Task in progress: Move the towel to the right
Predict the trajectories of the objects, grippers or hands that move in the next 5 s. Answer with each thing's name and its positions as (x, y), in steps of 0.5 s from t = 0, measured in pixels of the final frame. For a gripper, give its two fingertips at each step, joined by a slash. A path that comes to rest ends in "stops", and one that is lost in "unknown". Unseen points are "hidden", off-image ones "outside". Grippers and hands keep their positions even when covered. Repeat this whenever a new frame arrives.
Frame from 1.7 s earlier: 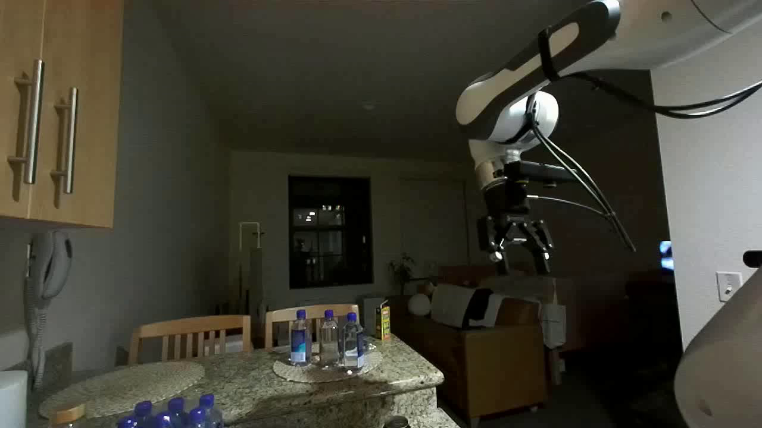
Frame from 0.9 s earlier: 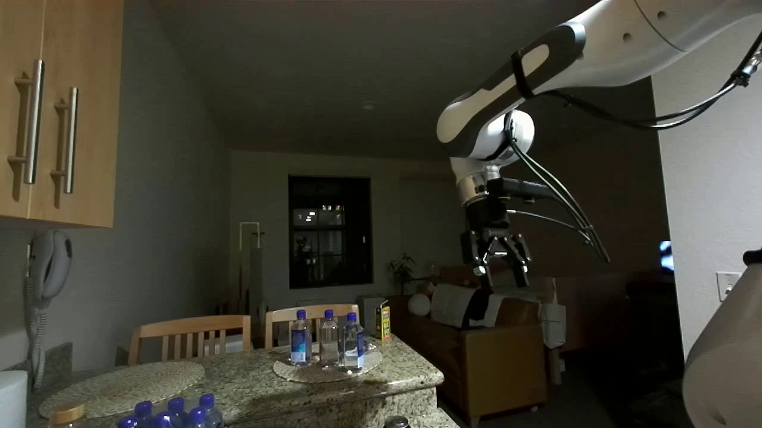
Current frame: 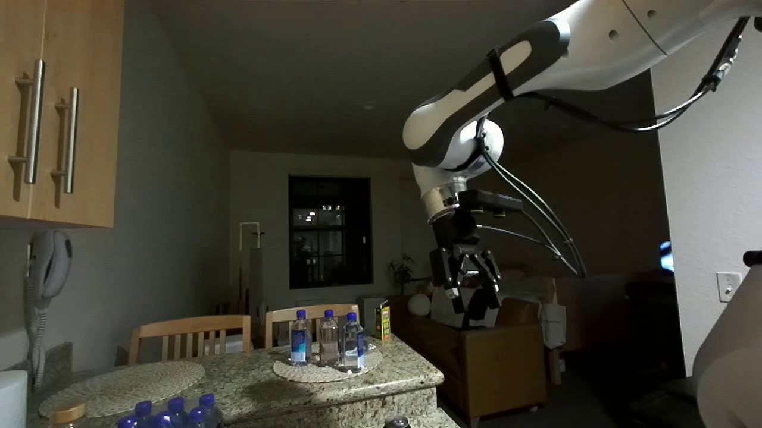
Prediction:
gripper: (496, 307)/(465, 313) (463, 327)/(428, 332) (422, 349)/(379, 357) (415, 361)/(371, 372) (404, 378)/(359, 392) (342, 416)/outside (304, 416)/outside (303, 420)/outside (292, 423)/outside outside outside

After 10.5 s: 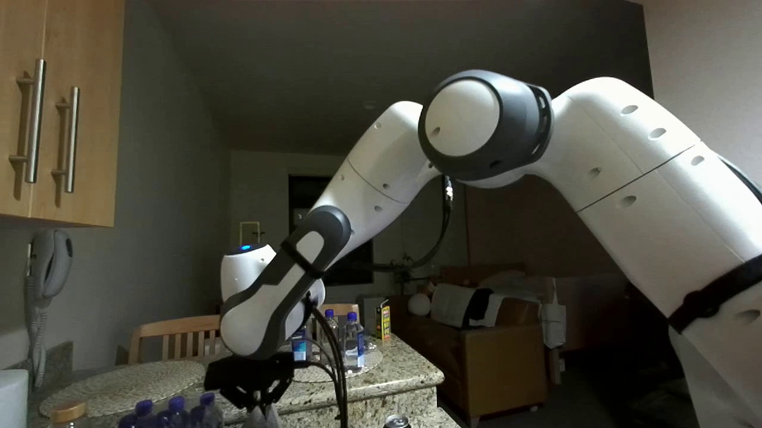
gray towel: (262, 418) (280, 404) (306, 393) (320, 379) (335, 367) (372, 362) (388, 363) (398, 368) (400, 372) (388, 373) (380, 374)
gripper: (265, 418)/(260, 419) (295, 375)/(290, 377) (319, 347)/(315, 348) (320, 320)/(316, 321) (347, 274)/(343, 275) (372, 262)/(368, 262) (393, 268)/(389, 268) (403, 277)/(399, 277) (403, 292)/(400, 293) (389, 299)/(386, 300) (388, 306)/(385, 307)

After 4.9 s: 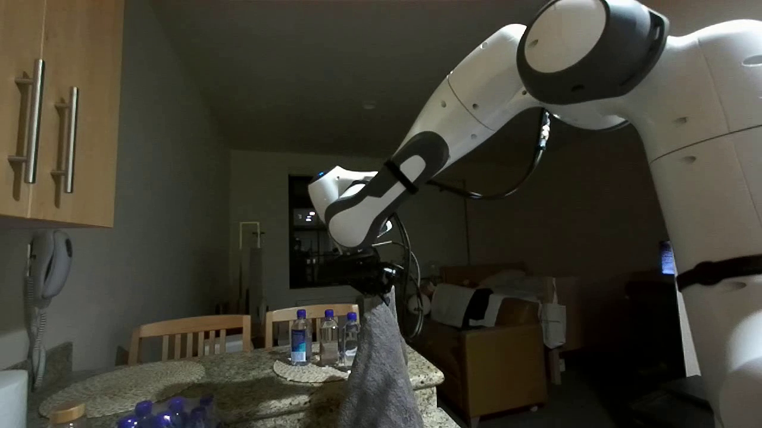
gray towel: (380, 372) (382, 379) (386, 381) (386, 385) (387, 390) (389, 395) (390, 398) (390, 402) (393, 412) (395, 418) (397, 418)
gripper: (387, 303)/(384, 303) (393, 317)/(390, 317) (395, 321)/(393, 321) (393, 329)/(390, 329) (395, 342)/(392, 342) (400, 357)/(398, 357) (405, 372)/(402, 372) (408, 377)/(405, 376) (413, 376)/(397, 374) (398, 369)/(368, 368) (386, 359)/(350, 363)

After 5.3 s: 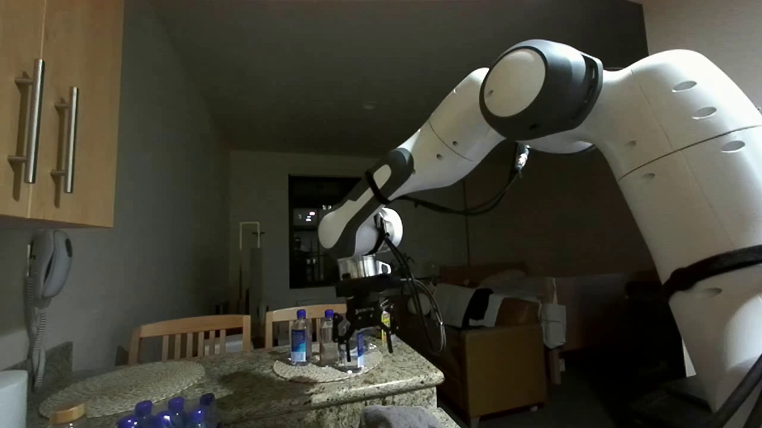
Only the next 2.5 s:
gripper: (390, 352)/(352, 360) (406, 330)/(373, 341) (424, 317)/(393, 325) (428, 309)/(398, 315) (436, 309)/(405, 315) (436, 310)/(405, 316)

